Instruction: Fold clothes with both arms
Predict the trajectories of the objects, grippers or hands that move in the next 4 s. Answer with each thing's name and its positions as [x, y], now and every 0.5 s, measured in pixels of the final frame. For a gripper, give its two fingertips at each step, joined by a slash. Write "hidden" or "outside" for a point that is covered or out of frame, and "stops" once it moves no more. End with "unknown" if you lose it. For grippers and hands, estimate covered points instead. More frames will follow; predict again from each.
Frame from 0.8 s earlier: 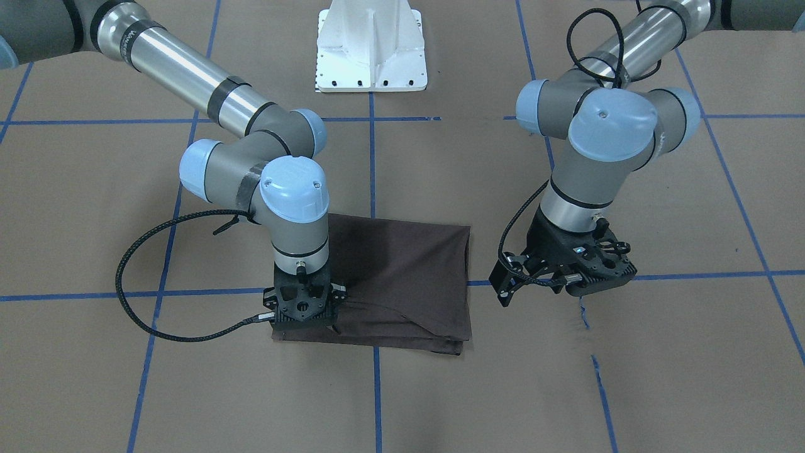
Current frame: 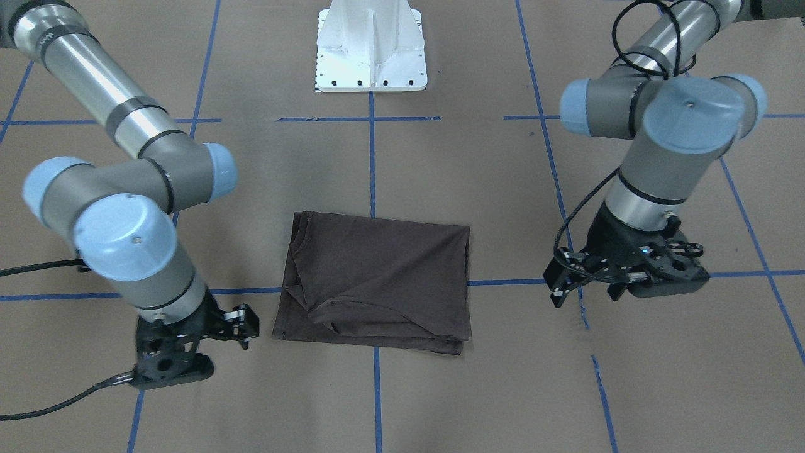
robot's left gripper: [659, 300]/[603, 301] outside outside outside outside outside outside stops
robot's right gripper: [198, 343]/[138, 355] outside outside outside outside outside outside outside outside

